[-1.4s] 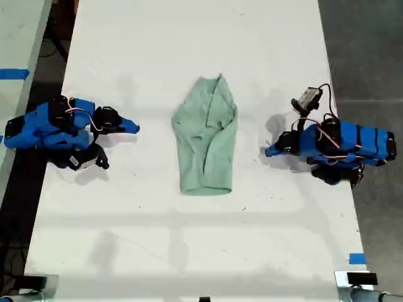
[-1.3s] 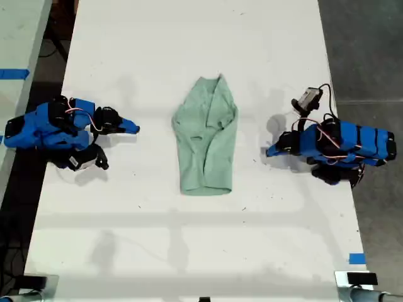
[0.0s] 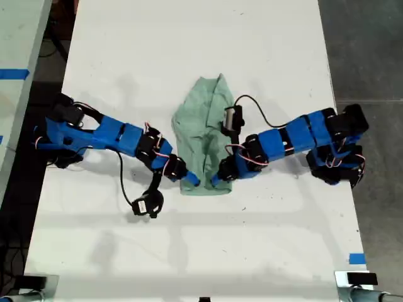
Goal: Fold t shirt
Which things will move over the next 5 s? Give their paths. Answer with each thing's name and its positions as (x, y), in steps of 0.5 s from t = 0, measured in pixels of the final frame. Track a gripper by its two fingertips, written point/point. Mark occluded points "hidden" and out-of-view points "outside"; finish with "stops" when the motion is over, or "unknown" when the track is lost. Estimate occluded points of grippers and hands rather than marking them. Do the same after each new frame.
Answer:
light green t-shirt: (206, 137) (206, 137) (205, 137) (202, 155) (203, 142) (207, 131) stops
robot's left gripper: (181, 181)/(194, 184) (185, 188)/(186, 188) (188, 189)/(188, 189) (182, 208)/(183, 208) (187, 168)/(188, 168) (198, 112)/(198, 112) (194, 87)/(203, 83) (149, 89)/(149, 89) (133, 140)/(133, 140) (133, 152)/(133, 151) (131, 160)/(132, 160)
robot's right gripper: (223, 178)/(233, 178) (226, 181)/(237, 179) (227, 180)/(237, 179) (220, 203)/(221, 203) (211, 168)/(212, 168) (226, 116)/(227, 116) (239, 96)/(250, 100) (264, 126)/(265, 127) (274, 156)/(274, 156) (274, 157)/(275, 157) (273, 161)/(276, 161)

